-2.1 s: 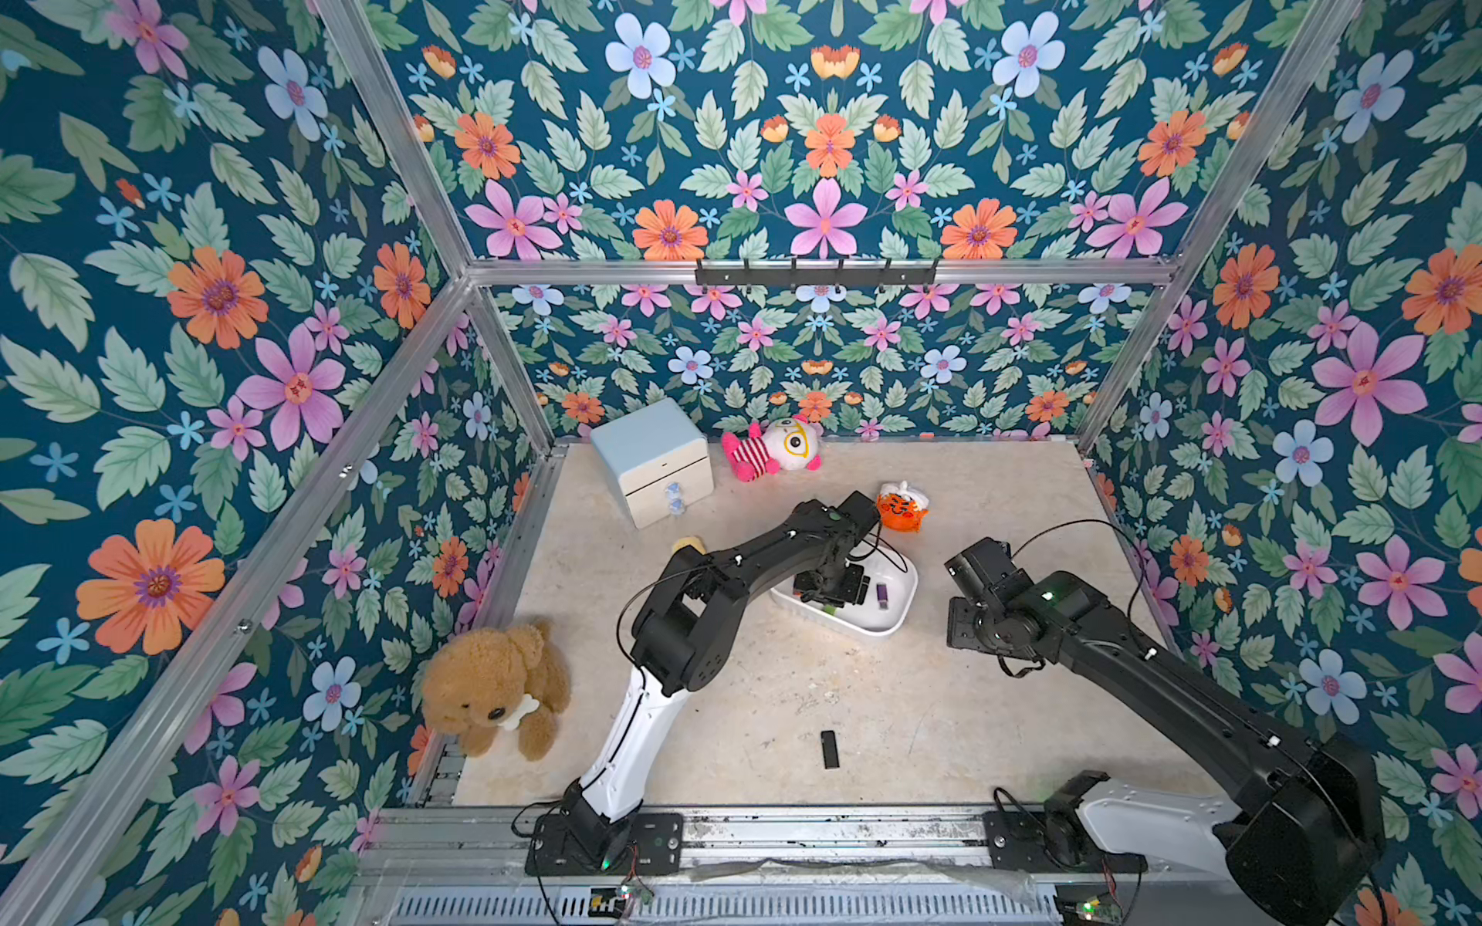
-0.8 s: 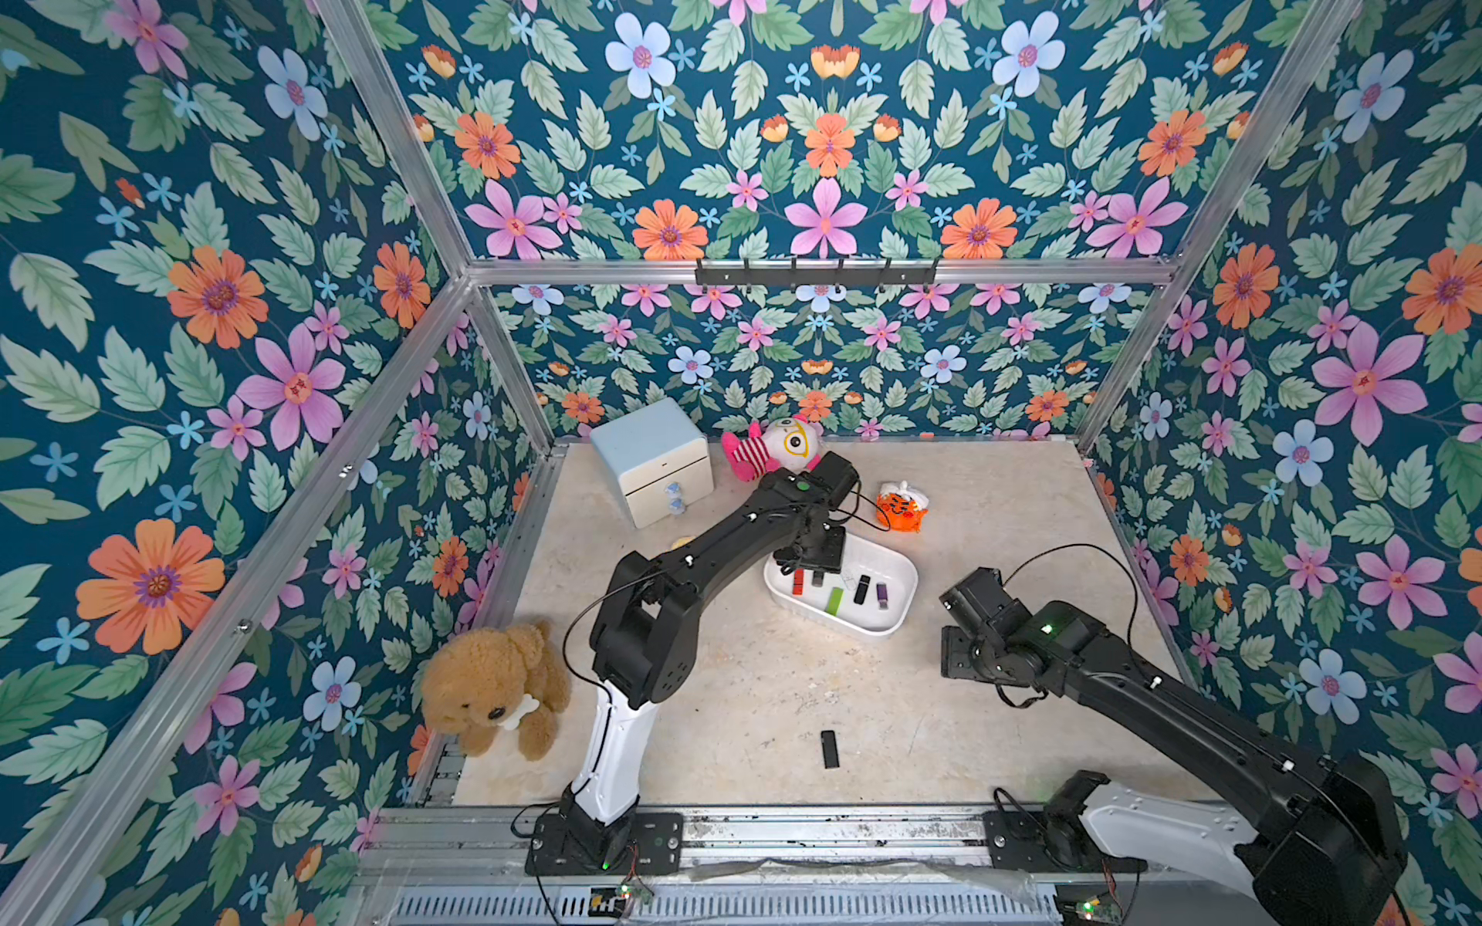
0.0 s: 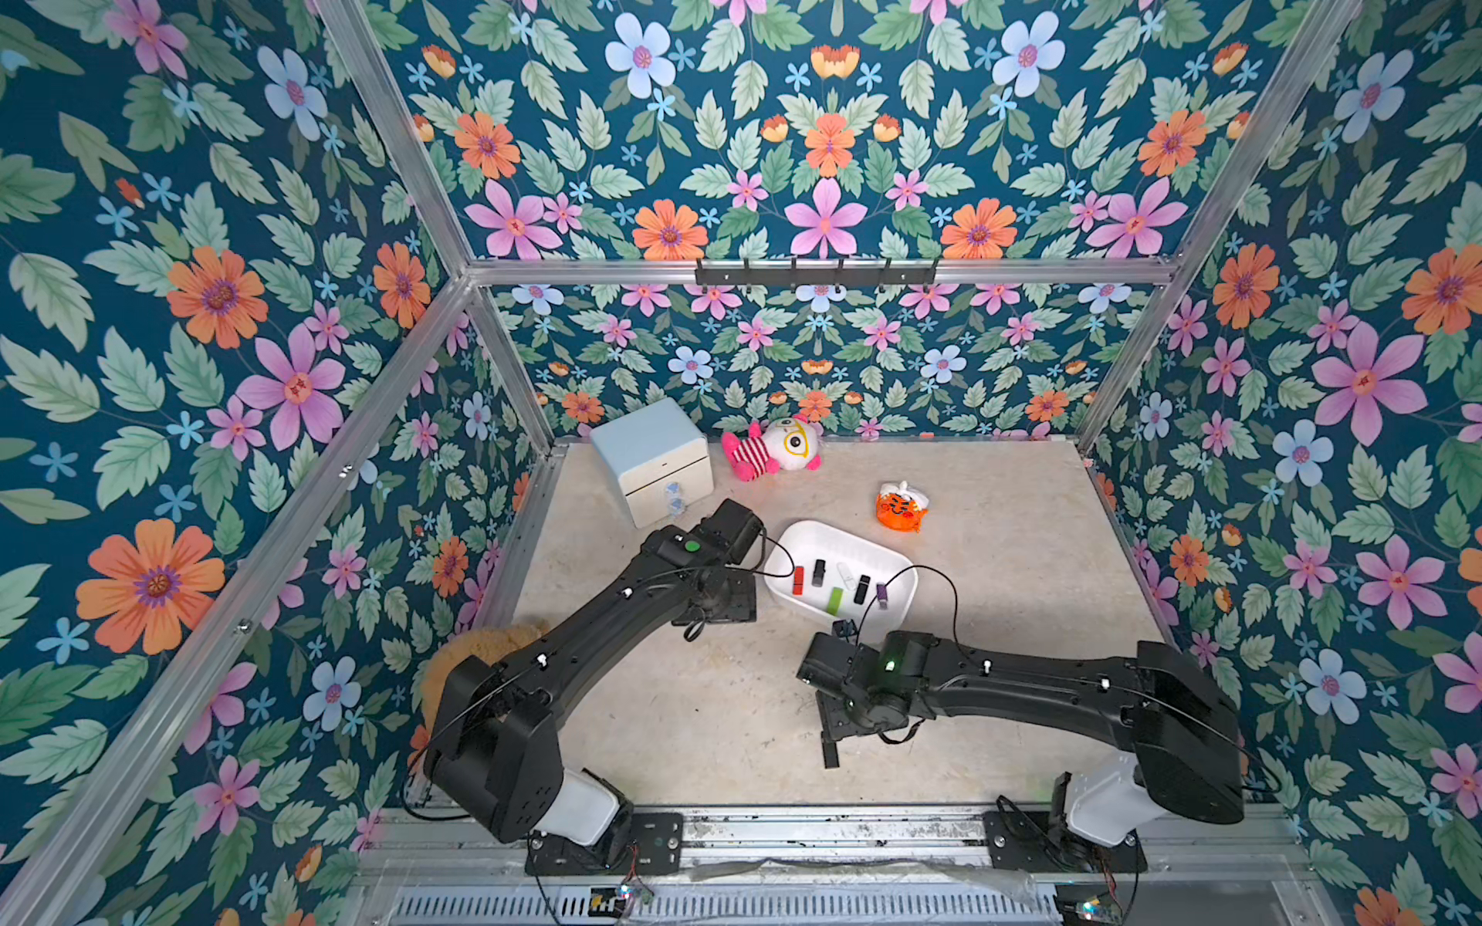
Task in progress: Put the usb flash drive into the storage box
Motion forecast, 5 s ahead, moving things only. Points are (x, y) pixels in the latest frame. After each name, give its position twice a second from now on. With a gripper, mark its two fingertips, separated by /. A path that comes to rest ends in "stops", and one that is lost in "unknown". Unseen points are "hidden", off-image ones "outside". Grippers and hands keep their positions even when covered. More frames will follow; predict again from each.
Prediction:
black usb flash drive: (829, 748) (829, 748) hidden hidden hidden (785, 736) (787, 736) (787, 736) (787, 736) hidden (785, 727)
left gripper: (699, 620)/(734, 620) (678, 637)/(713, 634) (671, 644)/(706, 641) (670, 642)/(705, 640) (668, 640)/(703, 638) (664, 642)/(699, 639) (651, 658)/(686, 652) stops
right gripper: (836, 738)/(831, 706) (822, 755)/(817, 725) (822, 764)/(817, 734) (818, 757)/(812, 729) (814, 751)/(806, 724) (807, 746)/(798, 720) (791, 747)/(780, 722) (784, 746)/(772, 722) stops

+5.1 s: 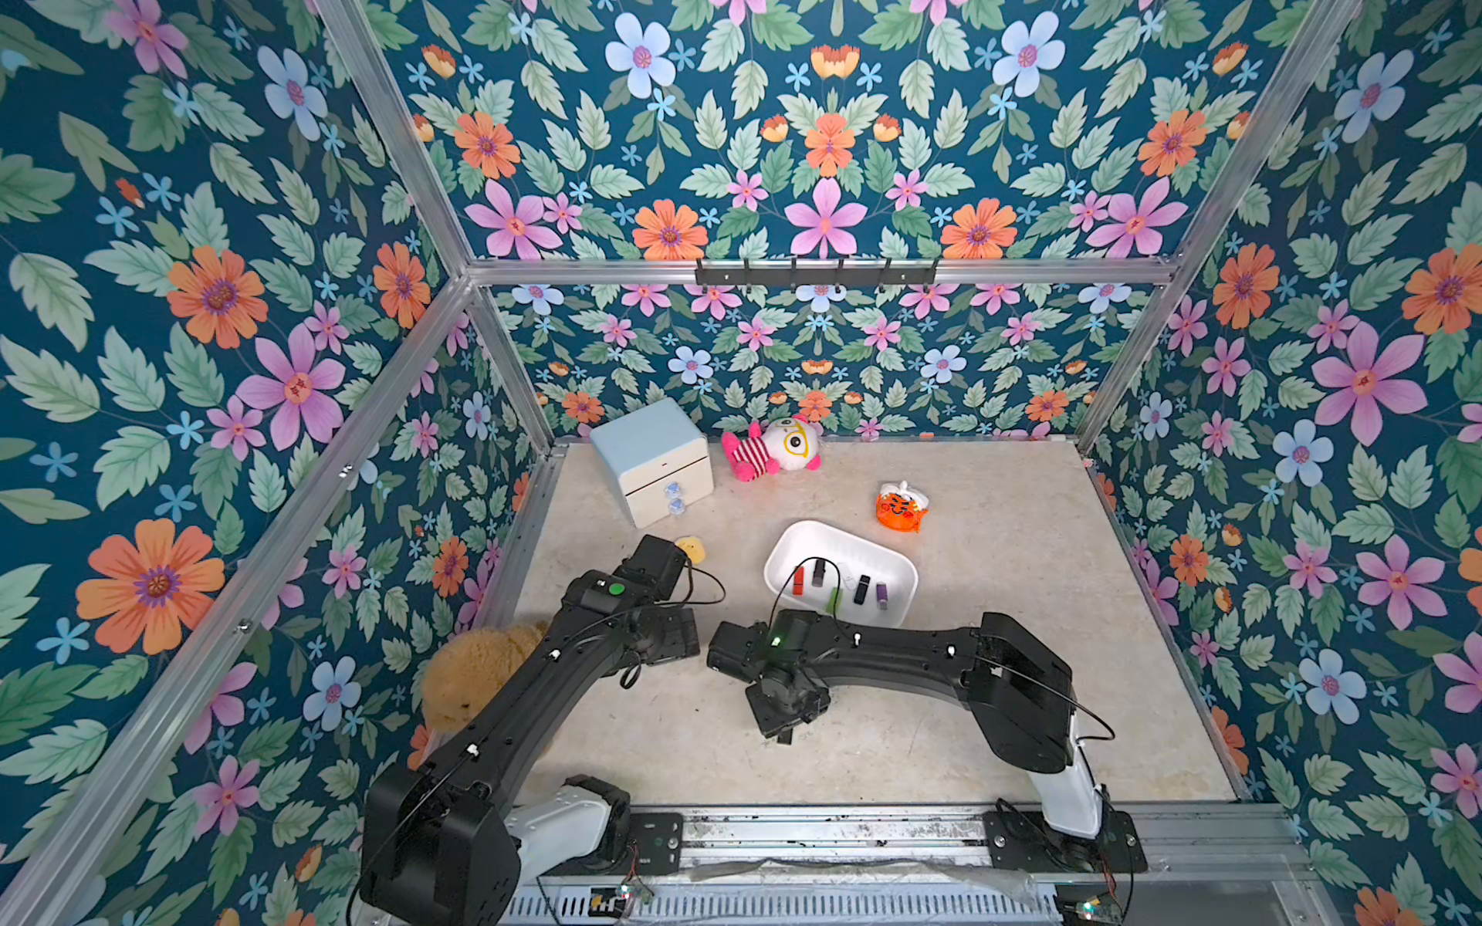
black usb flash drive: (785, 727) (785, 727) (793, 727) (800, 725) (806, 725) (806, 725) (806, 725) (782, 734) (778, 732) (773, 722) (773, 664)
left gripper: (644, 662)/(678, 657) (641, 669)/(676, 664) (640, 671)/(674, 666) (639, 671)/(674, 667) (672, 682)/(708, 678) (730, 705)/(769, 704) (787, 729)/(829, 729) (787, 731)/(805, 738) (783, 727)/(797, 734) (778, 718)/(792, 725) (778, 657)/(792, 664)
right gripper: (778, 734)/(771, 708) (773, 732)/(769, 706) (775, 732)/(771, 706) (778, 733)/(773, 708) (816, 711)/(814, 684) (892, 677)/(894, 646) (968, 644)/(975, 609) stops

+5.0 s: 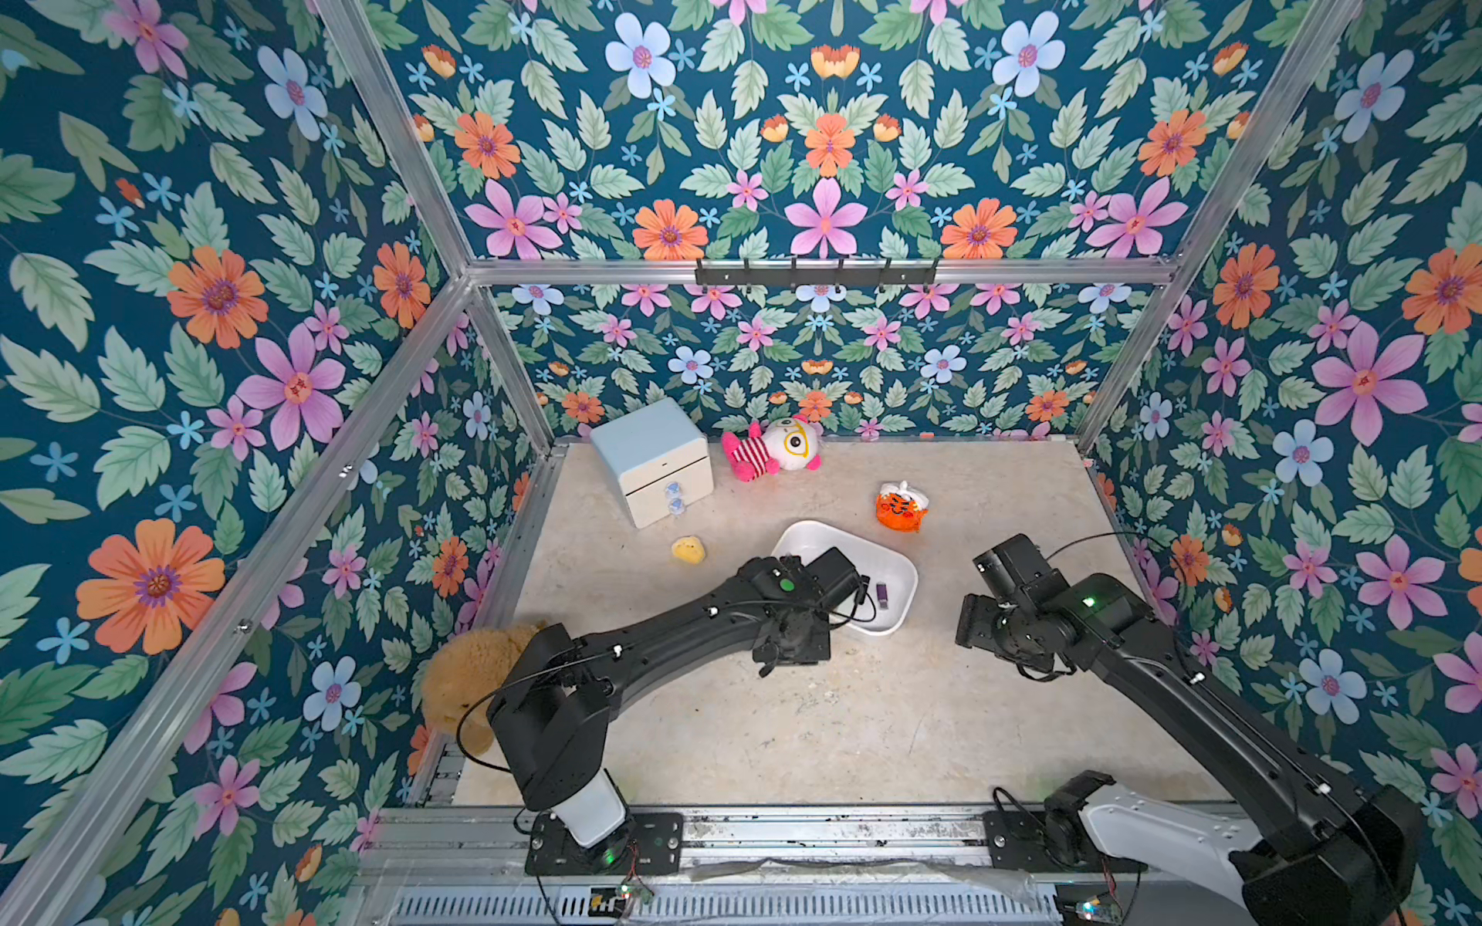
black usb flash drive: (773, 664) (804, 607) (824, 572) stops
left gripper: (778, 657)/(792, 664) (800, 604)/(814, 608) (816, 572)/(829, 574) (822, 572)/(836, 574) (821, 572)/(837, 574) (818, 572)/(840, 576) (815, 542)/(843, 544) (699, 539)/(729, 539) (588, 567)/(655, 565) (578, 573)/(652, 568) (574, 579)/(648, 572)
right gripper: (970, 646)/(977, 611) (979, 639)/(989, 604) (983, 637)/(995, 602) (982, 644)/(993, 609) (982, 644)/(993, 609) (982, 646)/(993, 611) (989, 639)/(1000, 604) (996, 613)/(1010, 579) (1003, 586)/(1067, 597) (1005, 569)/(1070, 583) (1007, 560)/(1072, 574)

